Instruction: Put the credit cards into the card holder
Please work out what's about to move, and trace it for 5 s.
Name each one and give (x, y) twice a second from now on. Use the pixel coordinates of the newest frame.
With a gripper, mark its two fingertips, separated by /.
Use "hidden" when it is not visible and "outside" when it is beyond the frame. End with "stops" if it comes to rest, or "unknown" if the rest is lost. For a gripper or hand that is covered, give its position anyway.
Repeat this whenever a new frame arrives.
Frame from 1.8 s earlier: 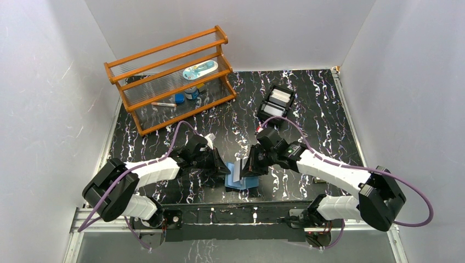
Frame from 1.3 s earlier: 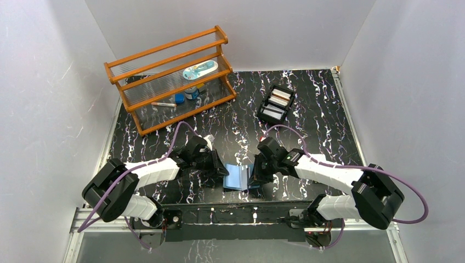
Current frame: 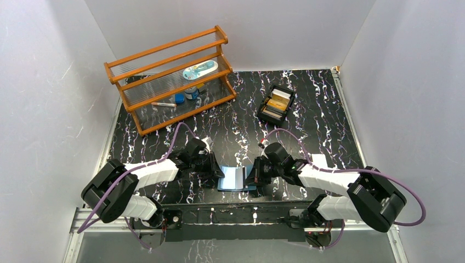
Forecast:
blue card holder: (237, 179) (236, 179) (237, 179) (238, 179) (240, 179) (242, 178) (244, 177) stops
robot's right gripper: (244, 183)/(244, 183) (243, 183)/(243, 183) (241, 182)/(241, 182) (240, 180)/(244, 182) (238, 180)/(243, 181) (239, 177)/(246, 178) (238, 177)/(246, 177) (239, 178)/(246, 178) (238, 178)/(249, 179) (240, 173)/(252, 174) (238, 171)/(252, 171)

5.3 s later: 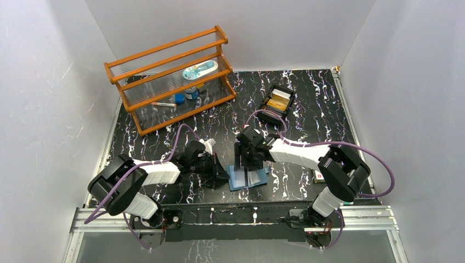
grey card with black stripe: (243, 177) (242, 177) (241, 176) (240, 176) (238, 175) (236, 176) stops
robot's right gripper: (235, 169)/(248, 169) (237, 170)/(247, 169) (244, 173)/(249, 173) (246, 176)/(249, 176) (244, 176)/(247, 176) (239, 179)/(242, 179) stops

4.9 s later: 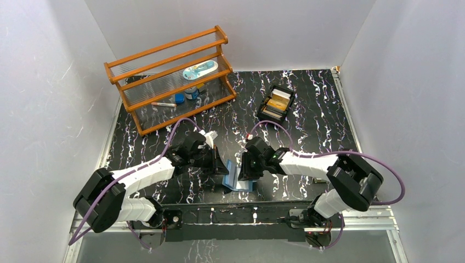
robot's right gripper: (239, 178)/(242, 178) (236, 177)/(239, 177) (243, 176)/(250, 176) (246, 178)/(249, 178) (239, 177)/(242, 177) (239, 176)/(242, 177) (251, 171)/(257, 171) (255, 136)/(264, 132) (268, 115)/(278, 108) (278, 106)/(286, 98) (279, 101)/(285, 94)

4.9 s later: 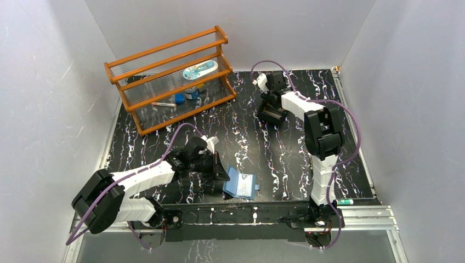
orange credit card: hidden (277, 105) (277, 105) (277, 105) (276, 103) (271, 101) (260, 105) (247, 155) (247, 171) (244, 175) (243, 176)
robot's right gripper: (279, 103)/(286, 95) (281, 99)/(285, 94) (282, 97)/(285, 94) (283, 97)/(286, 93) (284, 94)/(285, 94) (285, 93)/(285, 93) (281, 96)/(281, 96) (257, 116)/(257, 116) (251, 159)/(251, 159) (250, 174)/(250, 174) (248, 174)/(248, 174)

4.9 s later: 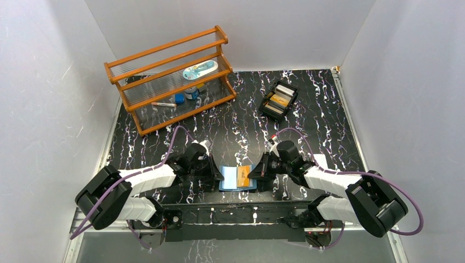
orange credit card: (243, 176) (243, 176) (243, 177) (242, 177) (241, 180) (237, 179) (236, 179) (233, 179) stops
robot's right gripper: (248, 175)/(248, 175) (248, 175)/(248, 175) (246, 175)/(246, 175) (246, 175)/(246, 175) (246, 180)/(246, 180) (239, 176)/(241, 176) (240, 178)/(244, 178) (237, 181)/(238, 181) (235, 179)/(238, 180) (234, 179)/(237, 179) (232, 165)/(236, 164)

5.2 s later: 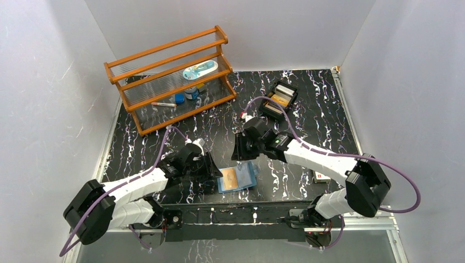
grey card with black stripe: hidden hidden hidden hidden hidden hidden hidden hidden hidden (267, 91) (259, 105)
robot's left gripper: (216, 177)/(222, 175) (214, 173)/(224, 171) (211, 169)/(221, 169) (209, 171)/(219, 172) (208, 172)/(219, 173) (209, 171)/(220, 172) (210, 171)/(220, 172) (210, 172)/(221, 172) (210, 172)/(221, 171) (216, 164)/(226, 161) (225, 148)/(233, 144)
robot's right gripper: (232, 158)/(238, 157) (263, 116)/(271, 113) (280, 98)/(287, 94) (283, 95)/(288, 90) (287, 93)/(289, 91) (288, 92)/(288, 92) (287, 92)/(287, 92) (287, 92)/(287, 92) (288, 90)/(288, 90) (279, 86)/(279, 86) (256, 120)/(256, 120)

